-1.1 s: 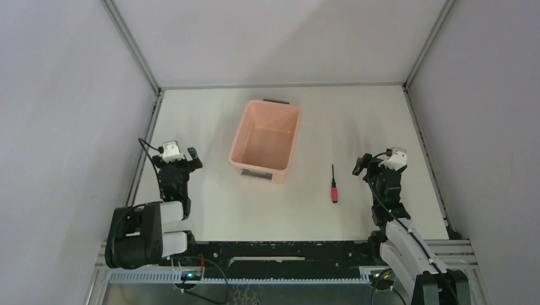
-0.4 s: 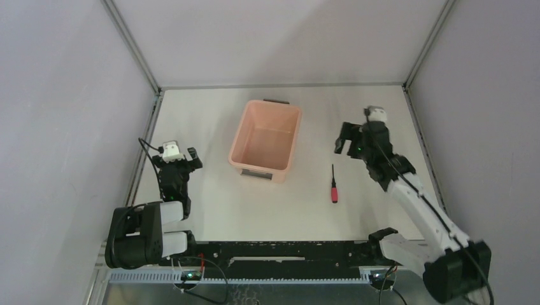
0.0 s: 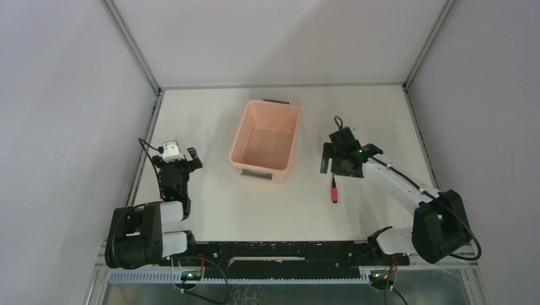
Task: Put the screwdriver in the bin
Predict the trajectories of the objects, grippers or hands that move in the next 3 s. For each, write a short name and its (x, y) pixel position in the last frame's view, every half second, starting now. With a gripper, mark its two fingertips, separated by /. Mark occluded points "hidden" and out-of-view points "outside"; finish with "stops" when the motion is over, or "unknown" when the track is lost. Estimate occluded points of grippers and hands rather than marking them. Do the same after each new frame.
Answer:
red-handled screwdriver: (334, 187) (337, 183) (345, 169) (310, 137) (272, 131) (269, 155) (269, 157)
right gripper: (323, 173)/(346, 174) (328, 179)/(344, 181) (341, 166)/(349, 167) (307, 135)/(313, 136) (268, 131)/(275, 131) (264, 150)/(274, 150) (256, 133)/(281, 135)

